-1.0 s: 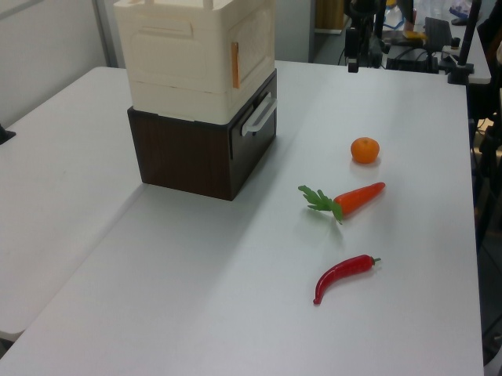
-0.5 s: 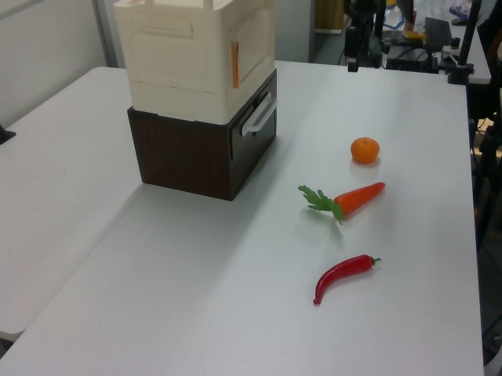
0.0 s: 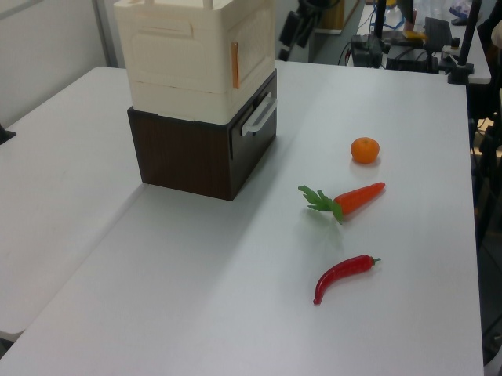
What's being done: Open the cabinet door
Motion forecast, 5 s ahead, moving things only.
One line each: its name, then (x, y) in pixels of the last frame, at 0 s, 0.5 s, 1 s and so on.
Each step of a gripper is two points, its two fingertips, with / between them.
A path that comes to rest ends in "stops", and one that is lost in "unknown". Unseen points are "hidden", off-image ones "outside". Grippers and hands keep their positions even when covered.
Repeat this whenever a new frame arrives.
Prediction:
cream cabinet door with orange handle: (250, 47) (250, 47) (250, 47) (250, 47) (250, 47) (250, 47) (252, 48) (258, 48) (262, 49) (263, 49) (266, 49)
gripper: (303, 46)/(287, 59) (260, 43)/(242, 54) (250, 52)/(234, 68) (241, 62)/(232, 71) (242, 61)/(233, 70) (240, 63)/(236, 67) (240, 64)/(238, 67) (263, 62)/(256, 70) (280, 32)/(263, 49) outside/(249, 12) (251, 18)/(234, 33)

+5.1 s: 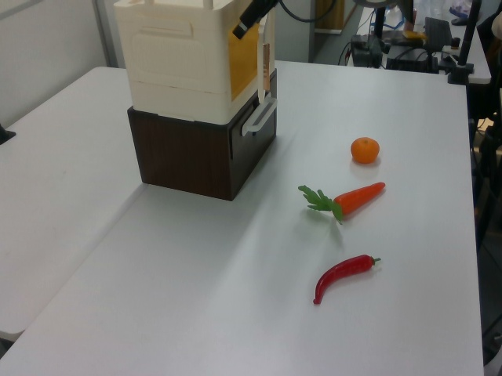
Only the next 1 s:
cream cabinet door with orange handle: (266, 49) (294, 46) (314, 40)
gripper: (253, 20)/(237, 35) (297, 18)/(287, 39) (322, 26)/(316, 46)

